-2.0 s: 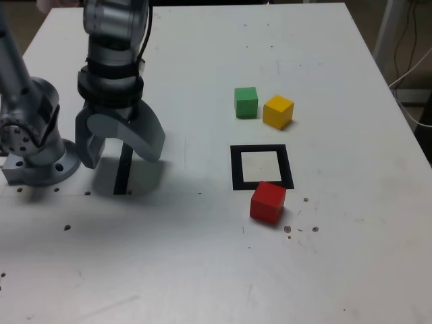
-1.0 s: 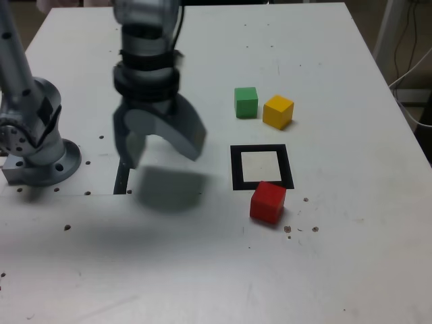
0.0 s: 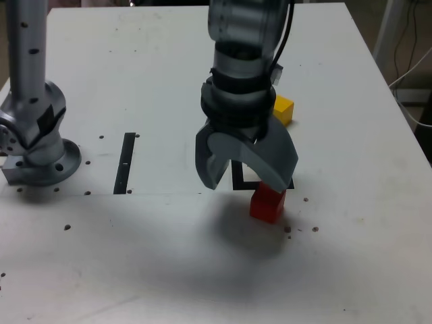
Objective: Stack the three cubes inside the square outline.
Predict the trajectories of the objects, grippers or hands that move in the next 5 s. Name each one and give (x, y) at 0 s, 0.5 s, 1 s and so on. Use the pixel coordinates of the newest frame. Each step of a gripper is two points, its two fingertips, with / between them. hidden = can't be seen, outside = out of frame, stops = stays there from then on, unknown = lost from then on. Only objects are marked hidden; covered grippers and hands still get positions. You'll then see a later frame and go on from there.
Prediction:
red cube: (268, 202) (268, 202) (268, 202) (265, 202) (261, 188) (257, 165) (254, 149) (255, 156) (258, 159) stops
gripper: (285, 201)/(221, 178) (305, 222)/(244, 197) (279, 216)/(256, 207) (275, 214)/(255, 206) (271, 207)/(252, 200) (255, 165)/(236, 163) (264, 156)/(245, 155) (263, 164)/(245, 163) (301, 169)/(243, 166) (293, 145)/(234, 146) (283, 117)/(226, 112)

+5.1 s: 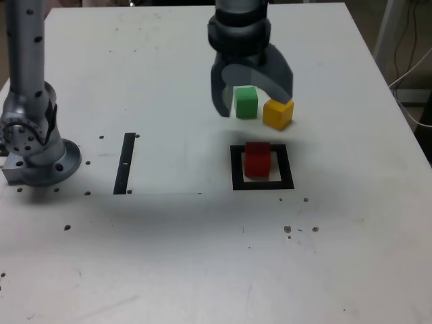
yellow cube: (278, 112) (278, 112) (278, 112) (279, 112) (282, 114) (283, 115) (281, 113) (272, 116) (261, 121) (256, 129) (256, 137)
gripper: (289, 113)/(232, 107) (320, 103)/(264, 91) (319, 109)/(266, 94) (316, 130)/(266, 114) (293, 130)/(271, 123) (287, 127)/(272, 123) (287, 127)/(272, 122) (280, 113)/(263, 110) (261, 132)/(243, 130) (265, 146)/(246, 145) (289, 155)/(246, 151)

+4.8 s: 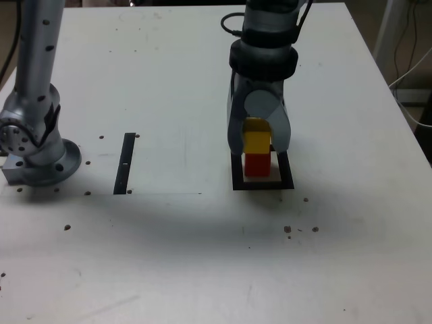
green cube: hidden hidden hidden hidden hidden (242, 101) (242, 101) (242, 101) (236, 101) (237, 71) (243, 89)
gripper: (265, 152)/(246, 150) (298, 158)/(239, 151) (302, 158)/(241, 151) (286, 128)/(226, 125) (270, 102)/(215, 101) (271, 101)/(221, 97) (259, 112)/(226, 107) (241, 110)/(227, 108) (243, 109)/(229, 107) (245, 82)/(229, 80) (255, 105)/(237, 103)

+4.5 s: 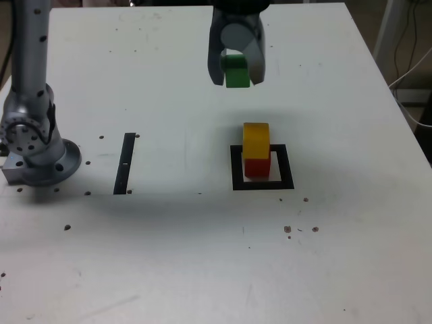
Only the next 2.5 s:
green cube: (237, 71) (243, 89) (250, 108) (255, 122) stops
gripper: (245, 82)/(229, 80) (255, 105)/(237, 103) (259, 129)/(240, 126) (304, 142)/(239, 129) (302, 123)/(236, 114) (247, 104)/(182, 98)

